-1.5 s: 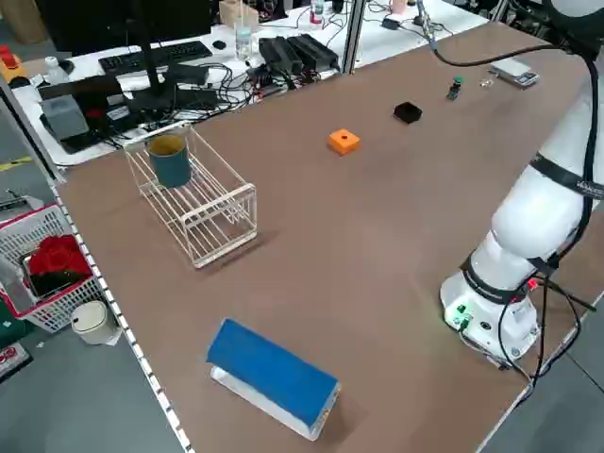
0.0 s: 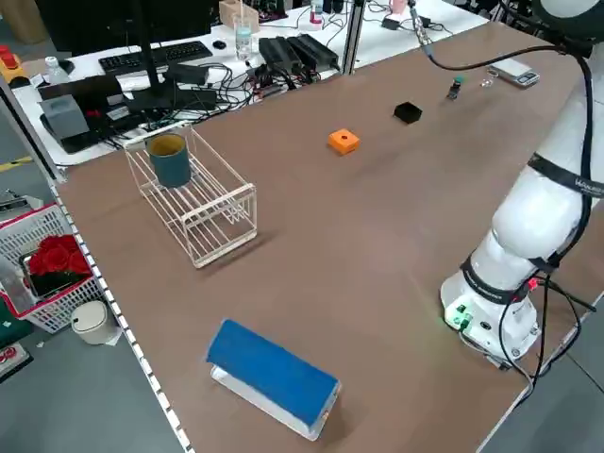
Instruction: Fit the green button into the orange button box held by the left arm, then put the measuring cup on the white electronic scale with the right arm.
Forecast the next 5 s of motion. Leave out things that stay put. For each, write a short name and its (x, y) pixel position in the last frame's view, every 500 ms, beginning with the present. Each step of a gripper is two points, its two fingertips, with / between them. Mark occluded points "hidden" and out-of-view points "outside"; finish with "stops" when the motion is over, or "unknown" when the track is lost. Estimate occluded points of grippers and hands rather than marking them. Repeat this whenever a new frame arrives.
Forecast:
green push button: (455, 88) (455, 88) (455, 88) (455, 88) (455, 88) (455, 87) (455, 87) (444, 83) (431, 79) (422, 87) (414, 98)
left gripper: outside outside (321, 20)/(352, 16) (319, 27)/(351, 22) (317, 34)/(349, 28) (315, 39)/(347, 34) (313, 45)/(345, 40) (320, 73)/(349, 66) (330, 106)/(355, 97) (334, 121)/(357, 111) (336, 131)/(358, 122)
right gripper: outside outside (452, 73)/(467, 71) (451, 81)/(464, 79) (450, 83)/(463, 81) (451, 82)/(462, 82) (451, 81)/(461, 82) (441, 78)/(450, 79) (428, 74)/(438, 74) (419, 81)/(429, 82) (411, 92)/(421, 93)

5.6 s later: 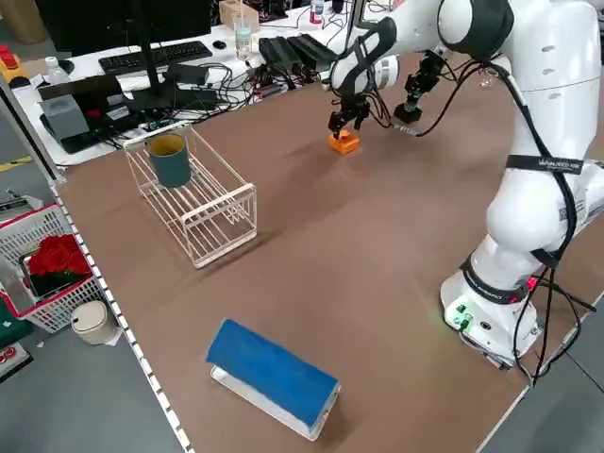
orange button box: (343, 142) (343, 142) (342, 140) (341, 139) (340, 138) (353, 117) (366, 96) (385, 91) (405, 86) (416, 85) (415, 89)
left gripper: (335, 139)/(357, 129) (334, 143)/(355, 135) (333, 143)/(353, 135) (332, 141)/(351, 133) (331, 140)/(349, 131) (344, 120)/(362, 111) (358, 101)/(376, 91) (378, 96)/(393, 85) (398, 90)/(411, 80) (410, 89)/(422, 78) (408, 94)/(422, 83)
right gripper: (409, 97)/(417, 98) (408, 99)/(417, 100) (407, 99)/(417, 100) (407, 99)/(417, 101) (407, 99)/(416, 101) (406, 92)/(420, 93) (405, 84)/(424, 85) (426, 74)/(444, 75) (446, 64)/(464, 66) (464, 60)/(482, 63) (476, 67)/(494, 70)

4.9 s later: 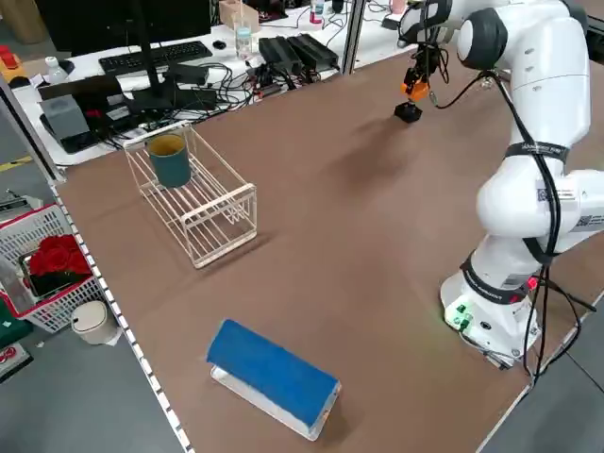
orange button box: (415, 89) (415, 92) (415, 94) (414, 97) stops
right gripper: (476, 66)/(494, 69) (478, 70)/(495, 72) (480, 73)/(495, 75) (482, 76)/(496, 78) (485, 76)/(495, 78) (486, 74)/(496, 76) (489, 69)/(499, 71) (495, 62)/(505, 64) (501, 57)/(510, 59) (505, 57)/(515, 59) (508, 57)/(517, 59)

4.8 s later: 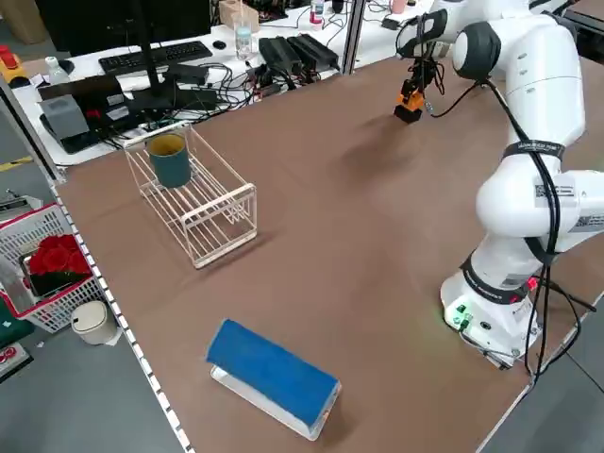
left gripper: (405, 103)/(418, 93) (405, 103)/(418, 93) (405, 103)/(418, 93) (405, 103)/(418, 93) (405, 103)/(419, 93) (405, 103)/(419, 93) (407, 99)/(418, 92) (410, 96)/(418, 91) stops
right gripper: (508, 57)/(517, 59) (508, 58)/(518, 59) (509, 59)/(518, 60) (508, 57)/(520, 59) (507, 56)/(521, 59) (506, 55)/(523, 58) (509, 47)/(526, 50) (512, 40)/(528, 43) (514, 33)/(531, 36) outside outside

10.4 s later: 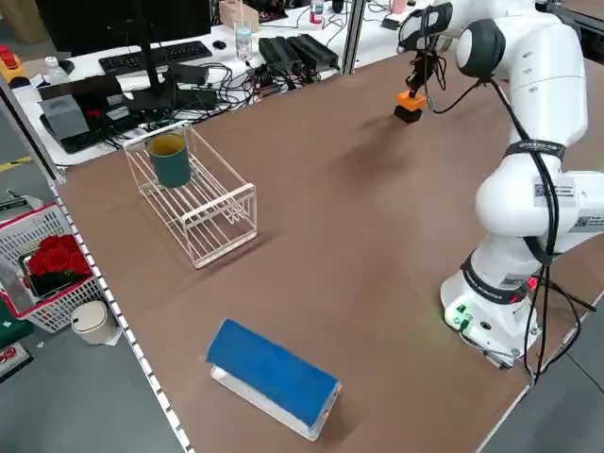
left gripper: (411, 97)/(415, 95) (411, 97)/(415, 95) (411, 97)/(415, 95) (411, 97)/(416, 95) (411, 97)/(416, 95) (407, 88)/(413, 85) (394, 66)/(406, 61) (382, 43)/(399, 36) (376, 19)/(397, 15) outside outside

